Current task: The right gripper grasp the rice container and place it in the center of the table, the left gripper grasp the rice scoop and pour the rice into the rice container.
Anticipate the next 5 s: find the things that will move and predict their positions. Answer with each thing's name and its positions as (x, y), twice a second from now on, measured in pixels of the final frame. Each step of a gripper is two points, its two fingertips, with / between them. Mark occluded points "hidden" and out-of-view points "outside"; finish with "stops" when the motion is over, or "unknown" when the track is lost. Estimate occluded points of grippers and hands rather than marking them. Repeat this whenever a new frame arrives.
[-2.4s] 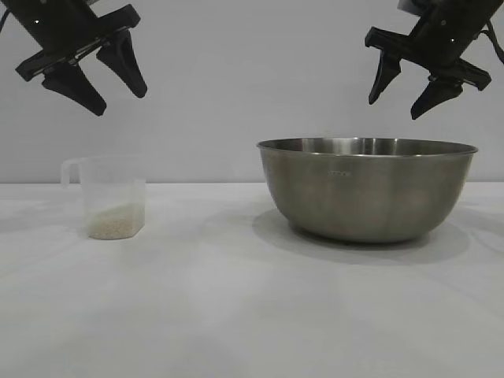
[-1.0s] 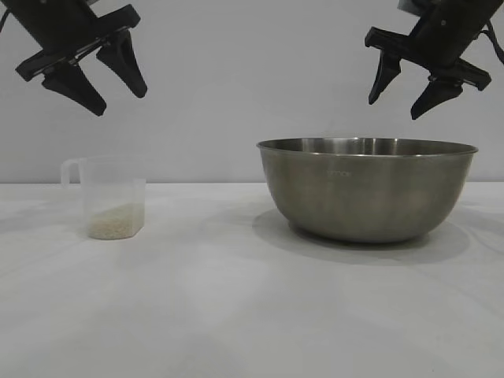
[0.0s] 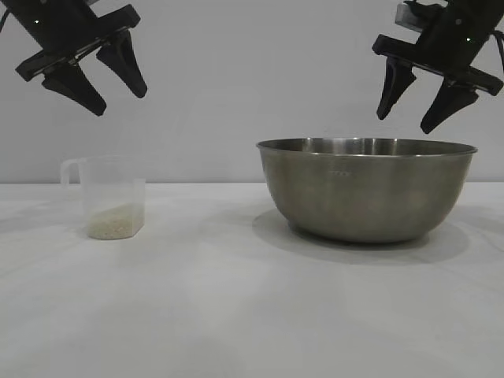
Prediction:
stainless steel bowl: (367, 190) (367, 190) (367, 190) (367, 190) (342, 193) (315, 195) (298, 198) (294, 199) stops
right gripper: (380, 119)/(425, 132) (414, 136)/(465, 148) (411, 149)/(468, 163) (431, 172)/(464, 180) (417, 177)/(437, 182) (401, 181)/(409, 183) (387, 183)/(392, 185) (362, 178)/(402, 187) (348, 165)/(411, 178) (376, 101)/(441, 111) (419, 14)/(484, 18)

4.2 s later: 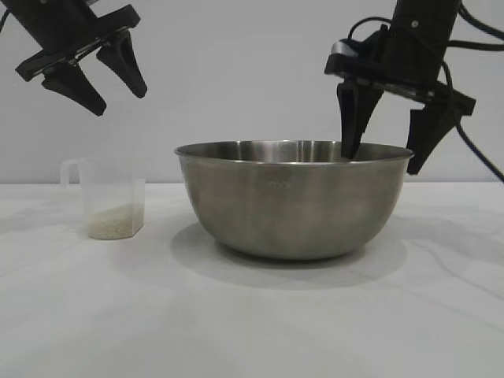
right gripper: (346, 160)/(412, 174) (390, 73)/(455, 81) (423, 7)/(487, 11) outside outside outside outside outside outside outside outside

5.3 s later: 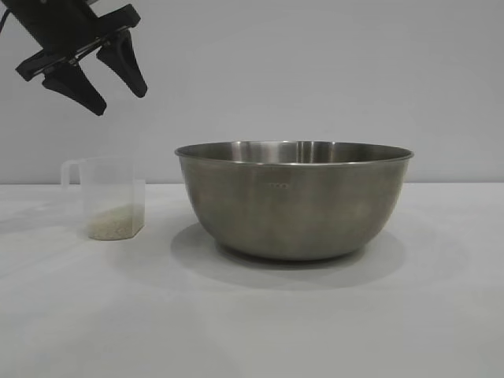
left gripper: (102, 113)/(143, 95) (102, 112)/(143, 95) (101, 111)/(142, 94) (95, 113)/(136, 97) (82, 67)/(124, 43) outside outside outside outside outside outside

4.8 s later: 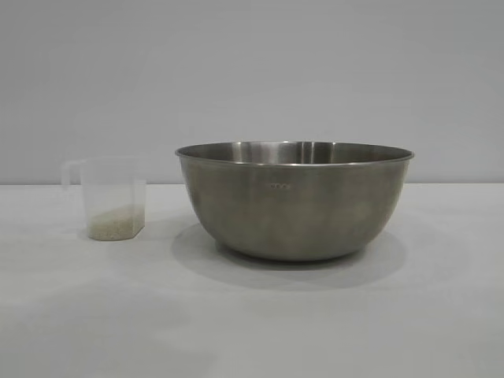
left gripper: outside outside (2, 137)/(35, 102) outside outside outside (39, 0)/(58, 4) outside outside (11, 138)/(35, 123) (0, 197)/(10, 186)

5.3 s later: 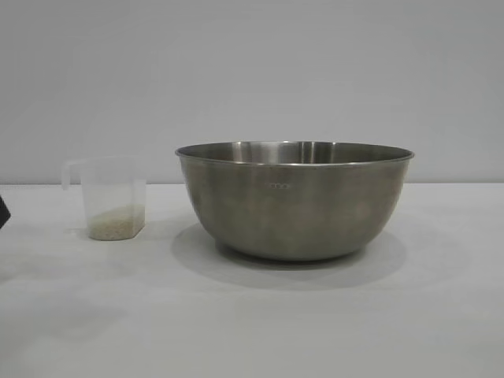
left gripper: (0, 224)/(8, 218) (0, 215)/(25, 202) (7, 201)/(43, 187) (121, 91)/(143, 60) (81, 23)/(102, 11) outside outside outside outside outside outside

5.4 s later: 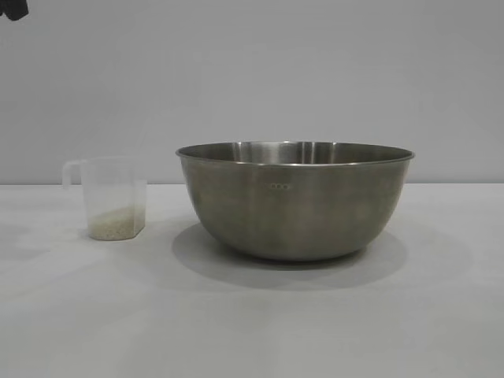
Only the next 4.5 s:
left gripper: (0, 13)/(20, 17) outside outside outside outside (12, 207)/(17, 197) (47, 168)/(46, 147) (61, 162)/(60, 143) (65, 170)/(69, 155) (63, 184)/(73, 173)

